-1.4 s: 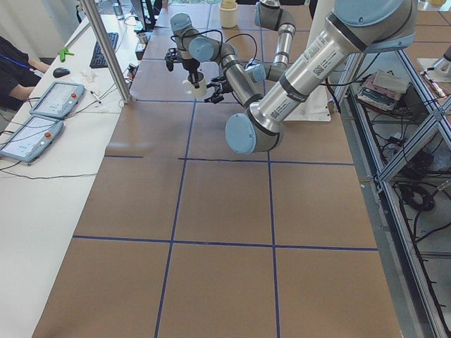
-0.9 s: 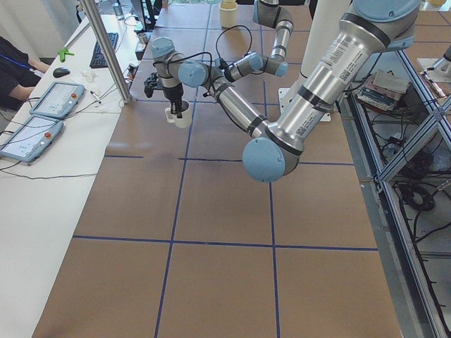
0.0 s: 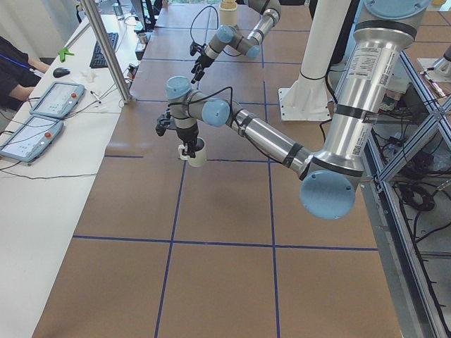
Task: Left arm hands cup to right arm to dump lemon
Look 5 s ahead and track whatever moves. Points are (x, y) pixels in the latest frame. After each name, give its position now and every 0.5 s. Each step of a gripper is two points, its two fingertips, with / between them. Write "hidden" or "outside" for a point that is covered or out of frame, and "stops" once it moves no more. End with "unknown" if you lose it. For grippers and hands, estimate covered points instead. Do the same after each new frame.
white cup with handle: (195, 154) (200, 167) (204, 181) (206, 184) (206, 183) (206, 182) hidden hidden hidden hidden hidden
robot's left gripper: (197, 165)/(198, 164) (202, 178)/(202, 178) (203, 188)/(203, 187) (205, 189)/(205, 187) (201, 182)/(205, 168) (190, 183)/(198, 166) (190, 223)/(200, 201) (207, 245)/(213, 221) (212, 248)/(217, 223) stops
robot's right gripper: (192, 76)/(192, 68) (190, 54)/(191, 47) (192, 37)/(191, 29) (192, 33)/(191, 26) (192, 33)/(191, 26) (194, 28)/(193, 21) (205, 12)/(201, 5) (221, 5)/outside (227, 6)/(227, 1) stops

